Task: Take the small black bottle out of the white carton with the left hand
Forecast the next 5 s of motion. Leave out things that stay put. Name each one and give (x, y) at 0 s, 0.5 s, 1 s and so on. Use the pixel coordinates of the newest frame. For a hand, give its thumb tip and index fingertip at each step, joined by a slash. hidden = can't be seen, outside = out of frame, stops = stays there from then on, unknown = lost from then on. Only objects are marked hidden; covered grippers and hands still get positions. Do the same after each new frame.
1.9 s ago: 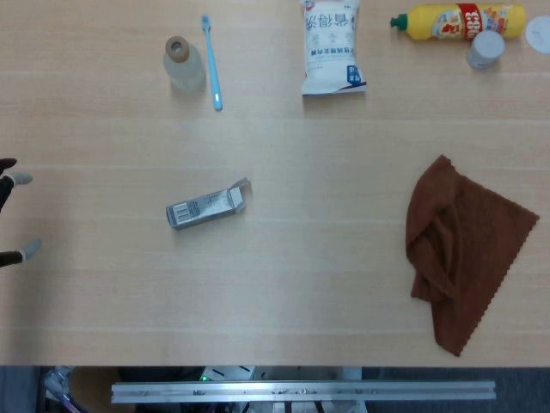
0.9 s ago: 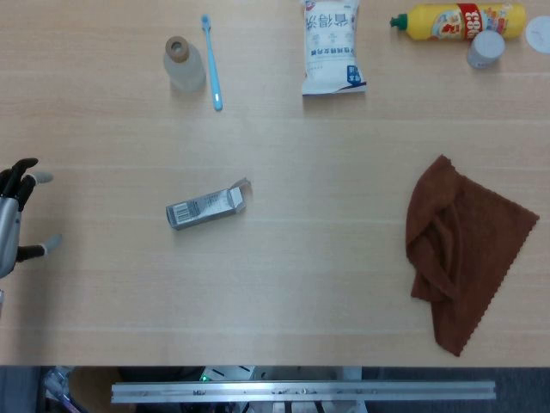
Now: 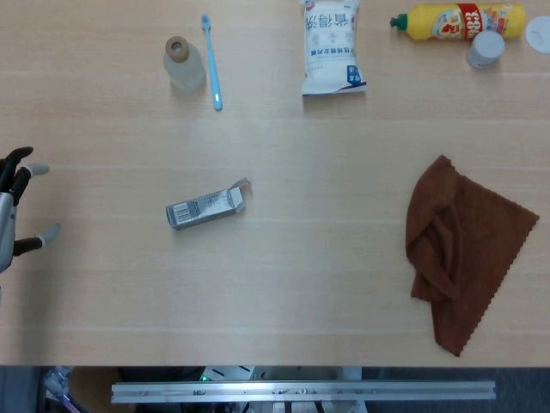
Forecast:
left robot hand: (58, 225)/(48, 169) (63, 225)/(54, 168) (82, 232)/(77, 174) (106, 238)/(106, 181) (151, 245)/(138, 190) (165, 244)/(157, 189) (170, 244)/(171, 191) (176, 238)/(179, 187) (174, 233)/(177, 187) (178, 233)/(181, 188) (182, 229)/(186, 184)

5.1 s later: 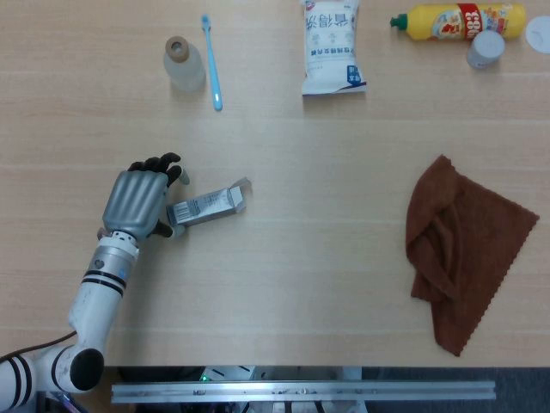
white carton: (207, 206) (206, 205) (205, 204) (205, 204) (205, 205) (205, 204) (199, 203) (182, 195) (162, 178) (149, 157) (145, 149)
left robot hand: (183, 228)/(187, 183) (179, 221)/(183, 177) (181, 219)/(180, 187) (181, 218)/(178, 190) (182, 219)/(180, 191) (183, 219)/(180, 192) (176, 218)/(174, 190) (159, 209)/(159, 183) (141, 190)/(145, 167) (132, 168)/(138, 148) (128, 159)/(134, 140)

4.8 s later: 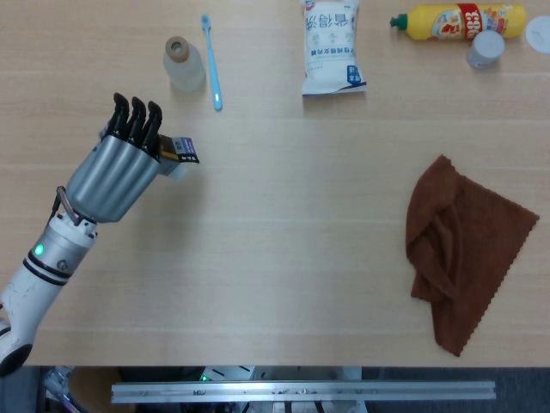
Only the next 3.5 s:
white carton: (147, 151) (142, 146) (137, 142) (134, 152) (127, 185) (128, 200) (132, 207) (132, 207)
small black bottle with red cap: hidden hidden (197, 174) (214, 176) stops
left robot hand: (130, 161)/(136, 142) (125, 156)/(131, 137) (119, 152)/(126, 133) (111, 164)/(118, 142) (102, 200)/(102, 174) (105, 216)/(104, 177) (107, 216)/(103, 165) (95, 181)/(82, 134)

